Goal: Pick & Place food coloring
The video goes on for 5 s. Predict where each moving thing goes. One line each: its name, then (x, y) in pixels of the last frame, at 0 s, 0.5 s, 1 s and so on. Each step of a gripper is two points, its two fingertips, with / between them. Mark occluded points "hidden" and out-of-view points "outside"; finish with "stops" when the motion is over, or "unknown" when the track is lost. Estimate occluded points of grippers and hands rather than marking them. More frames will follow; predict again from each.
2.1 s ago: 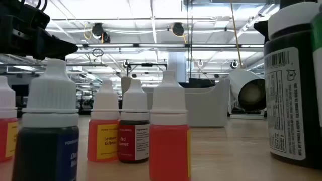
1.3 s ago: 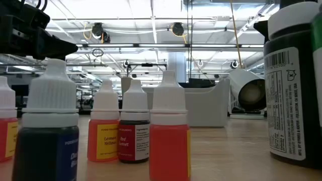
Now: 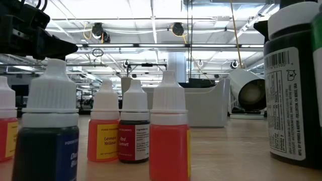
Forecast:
robot's left gripper: (79, 49)/(77, 48) (79, 49)/(77, 48) (79, 49)/(77, 48) (79, 49)/(77, 48) (79, 49)/(77, 48) (79, 49)/(77, 48) (80, 40)/(78, 38) (80, 41)/(77, 39) (80, 41)/(78, 39) (80, 37)/(78, 34) (80, 36)/(78, 34)
robot's right gripper: (258, 36)/(258, 36) (258, 36)/(258, 36) (258, 36)/(258, 36) (258, 36)/(258, 36) (258, 36)/(258, 36) (258, 34)/(258, 34) (258, 28)/(258, 28) outside outside outside outside

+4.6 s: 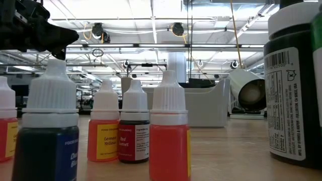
blue food coloring bottle: hidden hidden hidden hidden hidden hidden hidden hidden (249, 96) (219, 121) (218, 121)

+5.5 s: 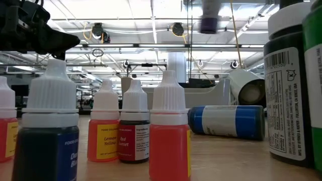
purple food coloring bottle: (211, 10) (157, 32) (143, 62) (142, 83) (141, 92) (140, 93) stops
robot's right gripper: outside (150, 20)/(151, 24) (138, 54)/(140, 55) (140, 77)/(143, 78) (137, 87)/(140, 88) (135, 86)/(140, 88) (137, 52)/(142, 57) outside outside outside/(245, 13) outside/(232, 2)

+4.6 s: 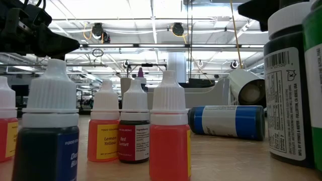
black food coloring bottle: (295, 84) (295, 84) (290, 85) (283, 85) (283, 85) (278, 85) (249, 59) (186, 22) (145, 31) (138, 55) (138, 70)
robot's right gripper: outside/(238, 11) outside (305, 13)/(242, 41) (303, 16)/(239, 44) (311, 11)/(238, 45) (281, 27)/(238, 47) (256, 21)/(231, 34) outside (140, 3)/(142, 10) (134, 38)/(137, 42) (138, 52)/(140, 54)

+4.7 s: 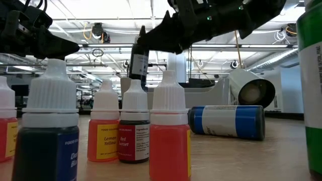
black food coloring bottle: (139, 60) (138, 76) (136, 93) (137, 93) stops
robot's right gripper: (136, 45)/(139, 48) (136, 61)/(139, 63) (133, 88)/(136, 89) (131, 84)/(136, 85) (131, 64)/(138, 68) outside outside outside/(246, 3) outside outside outside

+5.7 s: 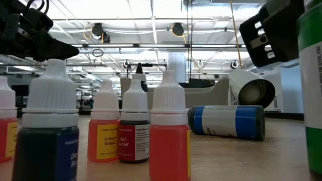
green food coloring bottle: (313, 88) (295, 64) (277, 40) (259, 16) (167, 27) (158, 74) (154, 87) (153, 94) stops
robot's right gripper: outside/(263, 32) outside/(259, 20) outside/(246, 31) outside (163, 14)/(164, 19) (154, 54)/(156, 57) (151, 76)/(154, 78) (150, 88)/(153, 89) (146, 81)/(152, 84) (160, 32)/(163, 37) outside

